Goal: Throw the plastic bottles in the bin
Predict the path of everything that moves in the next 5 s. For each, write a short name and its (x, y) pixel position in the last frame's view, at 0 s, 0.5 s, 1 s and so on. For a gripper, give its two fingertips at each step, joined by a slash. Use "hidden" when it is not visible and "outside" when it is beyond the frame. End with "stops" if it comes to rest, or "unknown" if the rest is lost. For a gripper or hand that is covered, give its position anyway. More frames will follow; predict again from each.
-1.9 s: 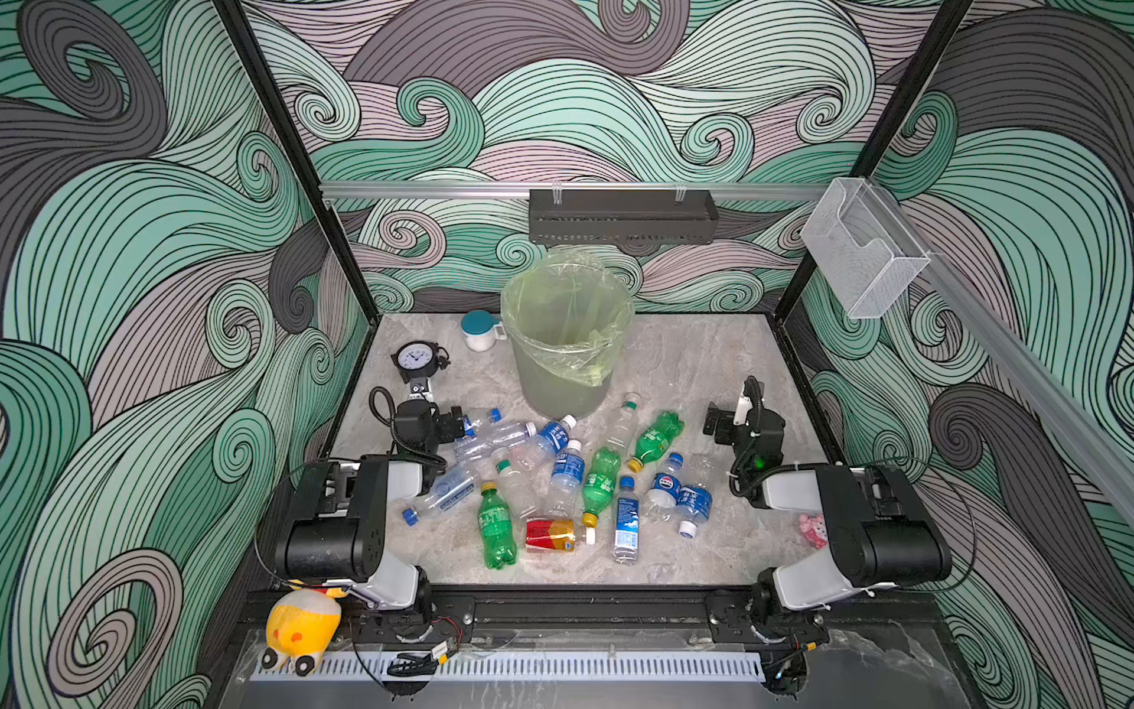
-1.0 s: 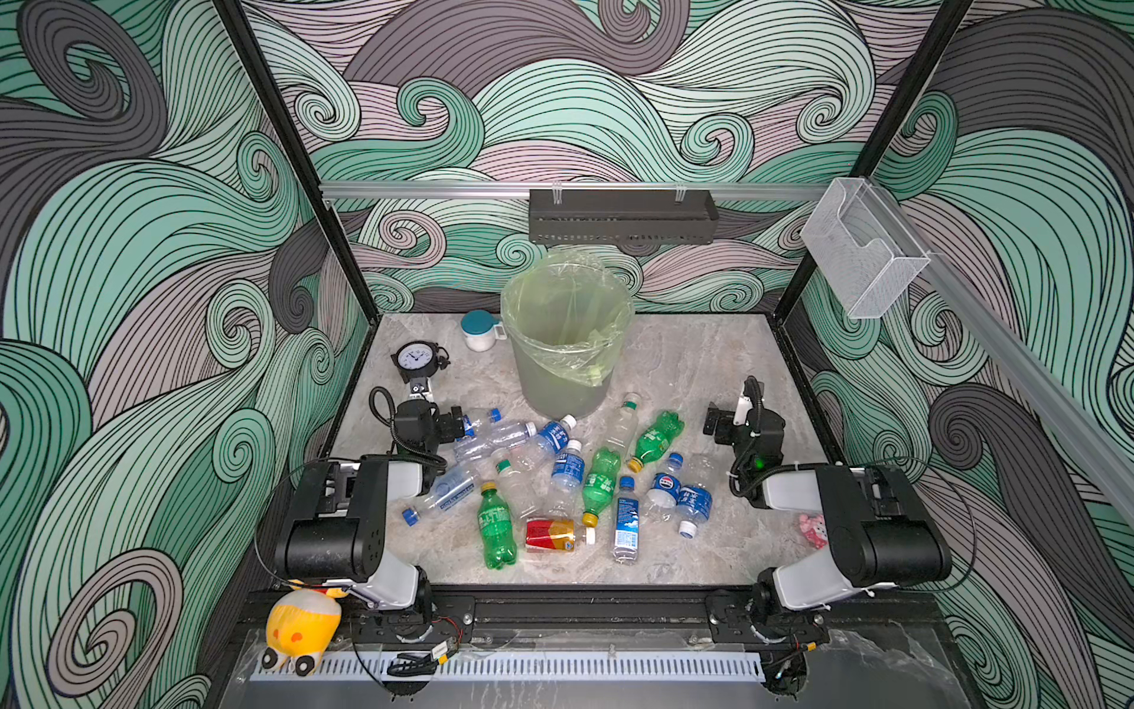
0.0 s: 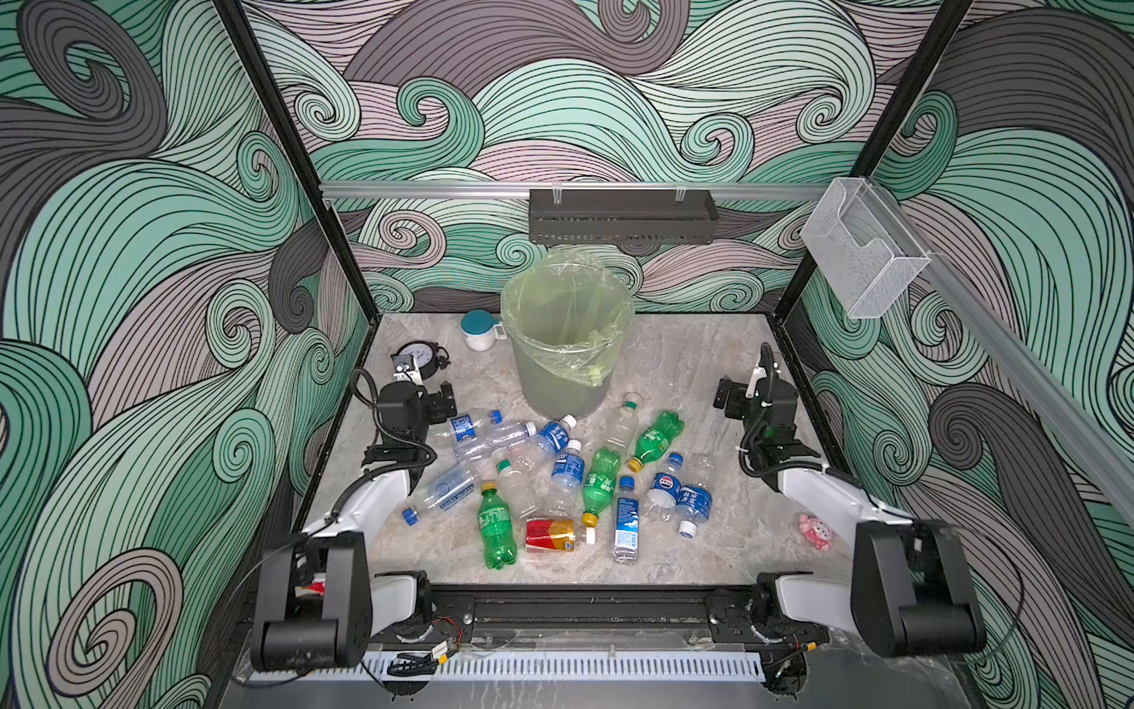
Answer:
blue-label bottle with white cap: (695, 496) (695, 496) (695, 496) (697, 497) (700, 496) (708, 470) (673, 357) hidden hidden hidden hidden
robot's left gripper: (402, 390)/(445, 384) (391, 388)/(438, 378) (398, 415)/(447, 407) (401, 422)/(449, 414) (401, 423)/(448, 414) (400, 429)/(448, 420) (403, 429)/(450, 420) (401, 420)/(450, 412) stops
robot's right gripper: (725, 379)/(772, 386) (714, 408)/(764, 420) (699, 467)/(743, 480) (687, 483)/(721, 497) (688, 483)/(713, 494) (695, 458)/(719, 465) (666, 353)/(686, 355) (569, 281)/(600, 277) (632, 337)/(671, 328) (660, 426)/(702, 429) (654, 471)/(695, 479)

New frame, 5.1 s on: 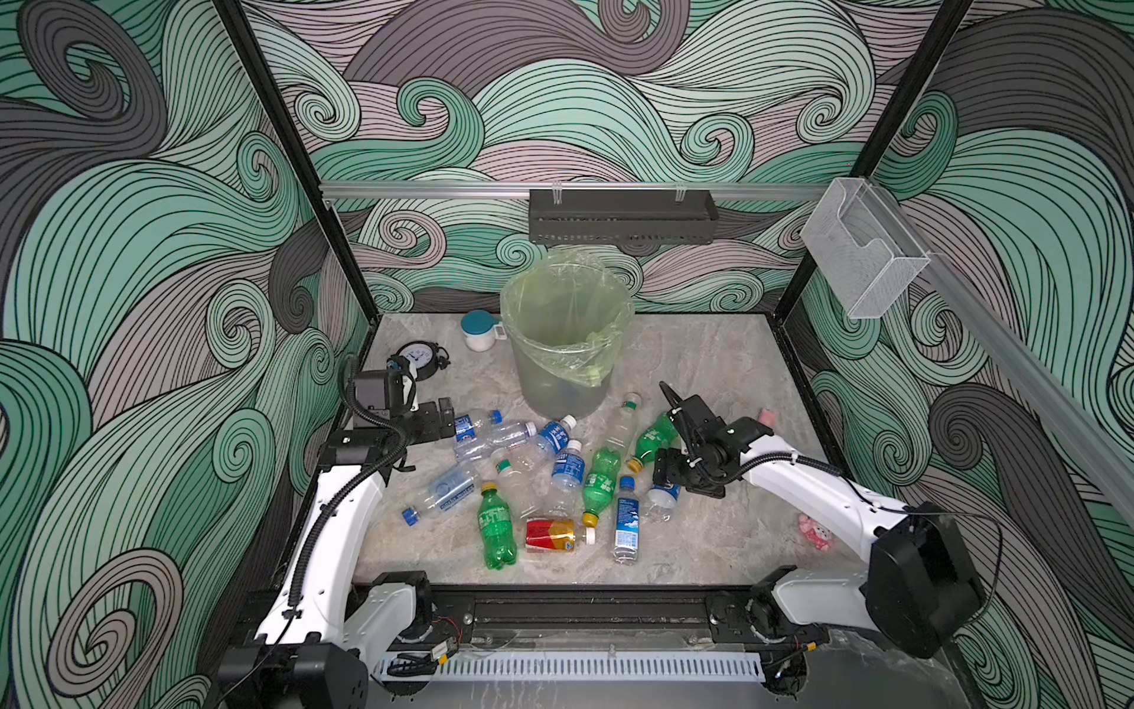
Pepsi bottle with blue cap: (664, 487) (670, 493) (680, 484) (669, 401) (590, 292) hidden (565, 358) hidden hidden hidden hidden
clear bottle with blue cap: (445, 491) (445, 491) (445, 491) (445, 491) (445, 491) (445, 491) (445, 491) (445, 491) (445, 491) (448, 484) (454, 451)
robot's left gripper: (405, 419)/(452, 411) (401, 419)/(449, 410) (400, 417)/(448, 408) (404, 415)/(451, 406) (419, 414)/(464, 407) (423, 413)/(468, 415) (450, 427)/(488, 447) (445, 466)/(477, 493) (443, 473)/(469, 496) (449, 473)/(466, 487) (445, 448)/(463, 461)
robot's right gripper: (654, 479)/(694, 488) (653, 496)/(686, 504) (662, 495)/(689, 499) (664, 451)/(688, 452) (585, 269)/(621, 261) (625, 347)/(666, 337) (650, 382)/(693, 380) stops

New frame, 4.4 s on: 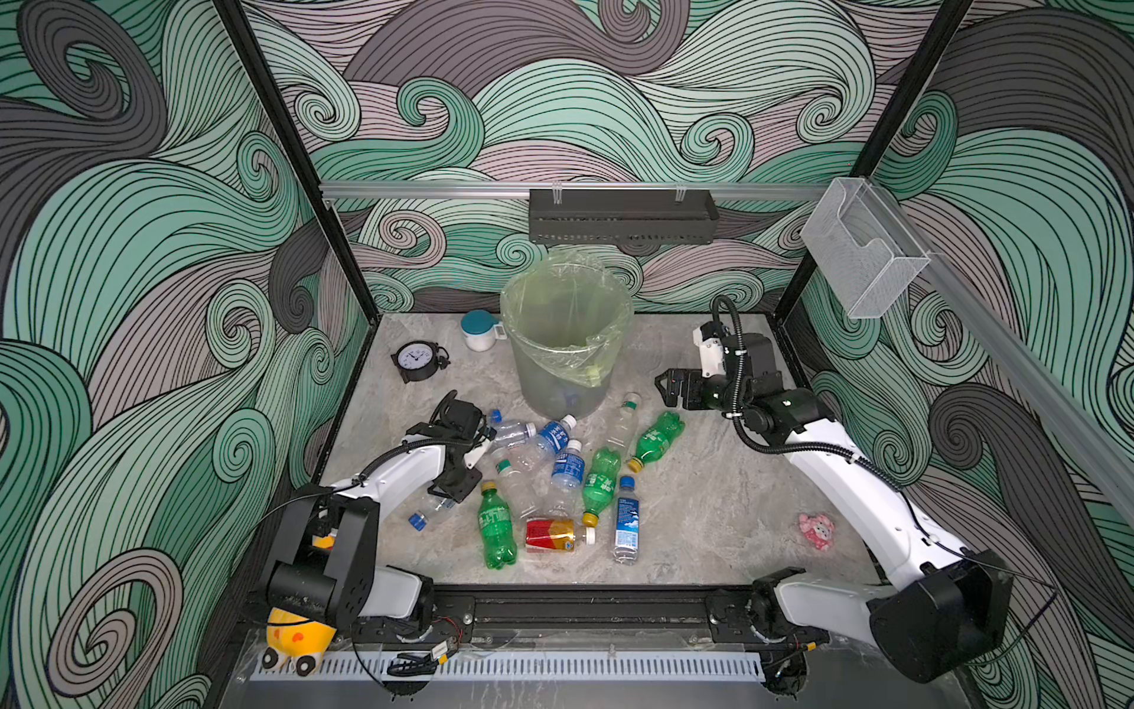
clear bottle with blue cap: (446, 493) (452, 460) (458, 426) (475, 330) (525, 362) (558, 383) stops
green bottle with yellow cap: (656, 440) (656, 440) (656, 440) (656, 440) (656, 440) (656, 440) (656, 440) (660, 442) (665, 445) (666, 420) (666, 389)
robot's left gripper: (448, 477)/(465, 491) (446, 454)/(464, 468) (450, 437)/(471, 445) (468, 312)/(492, 318) (498, 277)/(539, 291) (444, 351)/(492, 365) (431, 384)/(480, 395) (427, 385)/(476, 395) (426, 392)/(475, 402) stops
robot's right gripper: (656, 381)/(697, 381) (657, 383)/(698, 384) (656, 389)/(697, 391) (656, 399)/(697, 402) (659, 404)/(700, 409) (657, 415)/(697, 423) (651, 423)/(688, 433) (646, 432)/(678, 443) (649, 438)/(675, 445) (655, 440)/(679, 445) (661, 424)/(684, 428)

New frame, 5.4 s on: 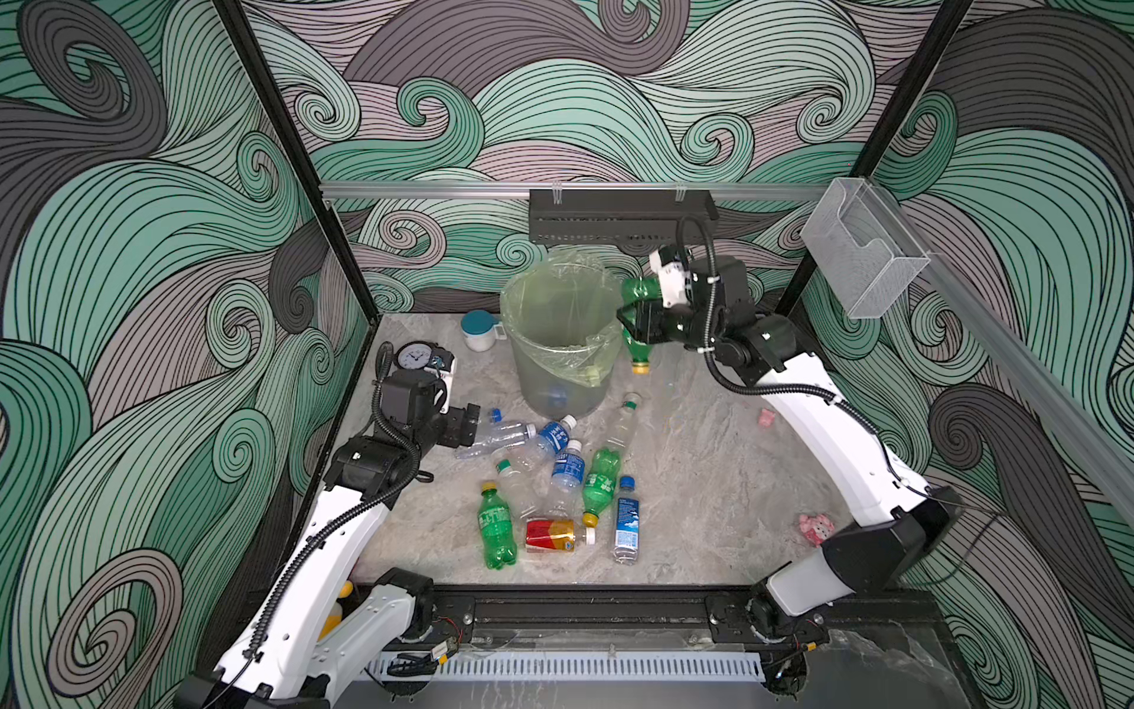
green bottle with yellow cap: (640, 323) (590, 339) (571, 346) stops
small blue-label bottle: (466, 425) (466, 425) (466, 425) (466, 425) (466, 425) (464, 422) (459, 418) (454, 388) (513, 341) hidden hidden
robot's left gripper: (426, 398)/(474, 408) (431, 402)/(479, 413) (446, 405)/(488, 416) (449, 406)/(479, 419) (446, 414)/(473, 429) (449, 416)/(474, 429) (452, 422)/(471, 428) (438, 406)/(459, 408) (473, 253)/(509, 259) (487, 309)/(526, 317) (441, 386)/(488, 390)
robot's right gripper: (620, 313)/(643, 311) (598, 330)/(635, 324) (655, 369)/(695, 368) (658, 385)/(697, 387) (661, 391)/(701, 394) (666, 392)/(705, 395) (670, 393)/(708, 397) (670, 399)/(709, 404) (669, 402)/(706, 407) (664, 407)/(700, 413) (635, 421)/(670, 425)

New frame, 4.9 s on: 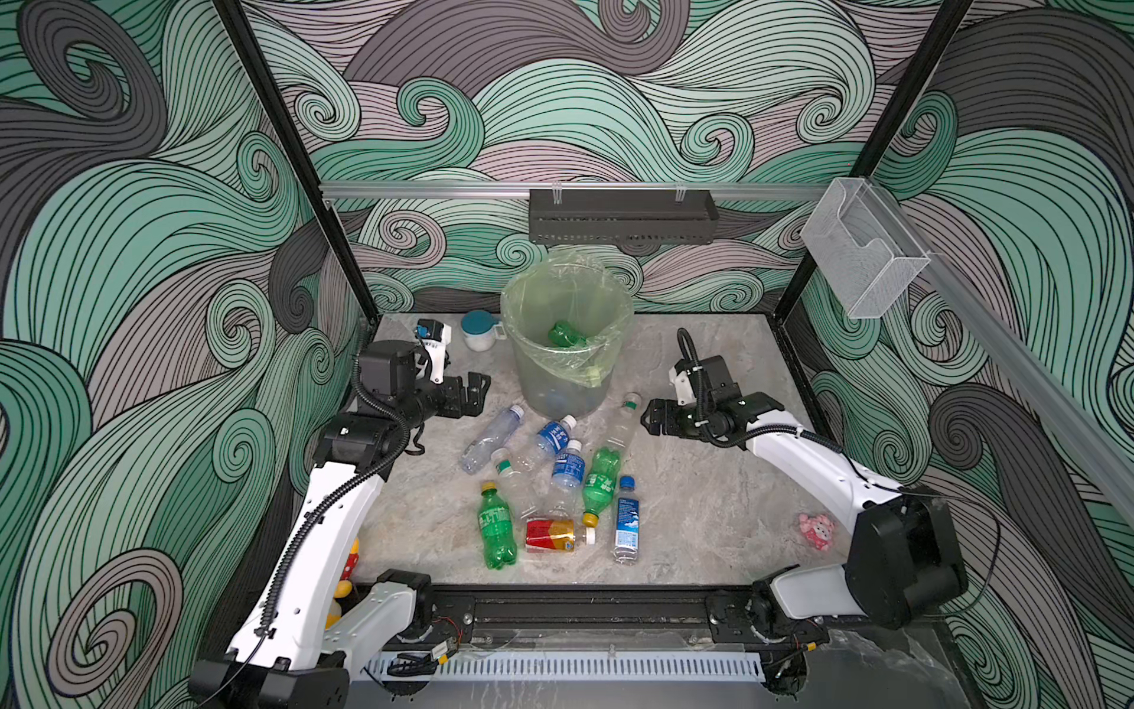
clear bottle with green neck band: (622, 424) (622, 424) (622, 424) (632, 424) (656, 405) (623, 335) hidden hidden hidden hidden hidden
robot's left gripper: (443, 374)/(489, 379) (419, 415)/(468, 412) (414, 430)/(463, 425) (419, 428)/(468, 424) (421, 428)/(469, 425) (420, 428)/(468, 423) (432, 429)/(477, 425) (453, 416)/(492, 414) (471, 430)/(504, 428) (476, 440)/(504, 438) (480, 439)/(498, 439)
robot's right gripper: (641, 421)/(676, 425) (616, 421)/(649, 424) (603, 426)/(633, 429) (615, 434)/(639, 435) (645, 426)/(669, 424) (604, 294)/(637, 285) (611, 331)/(651, 318) (652, 373)/(694, 368) (661, 381)/(703, 383) stops

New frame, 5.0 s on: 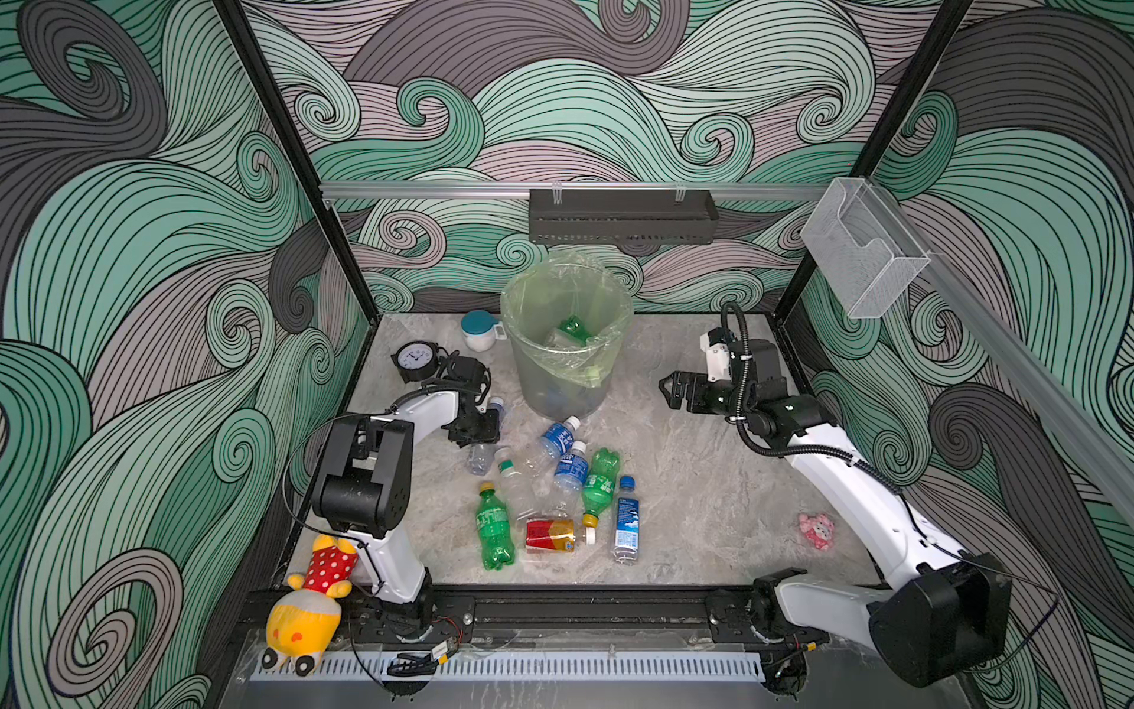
clear bottle with white cap: (485, 436) (466, 426) (473, 341) (516, 291) (563, 317) stops
water bottle with blue and white label: (627, 521) (627, 521) (627, 521) (627, 521) (627, 521) (627, 521) (627, 521) (630, 520) (649, 514) (668, 498) (677, 475)
robot's left gripper: (479, 439)/(497, 439) (459, 430)/(478, 430) (441, 387)/(463, 388) (502, 262)/(543, 262) (458, 322)/(507, 328) (429, 388)/(480, 390) (431, 421)/(480, 421) (429, 419)/(478, 418) (431, 416)/(480, 415) (436, 417)/(484, 416) (441, 414)/(488, 414)
robot's right gripper: (661, 384)/(701, 387) (661, 386)/(702, 390) (661, 387)/(702, 391) (663, 388)/(703, 392) (657, 399)/(697, 403) (633, 452)/(671, 449) (624, 509)/(662, 505) (612, 524)/(647, 519) (630, 521)/(661, 517) (653, 502)/(676, 501) (662, 479)/(682, 477)

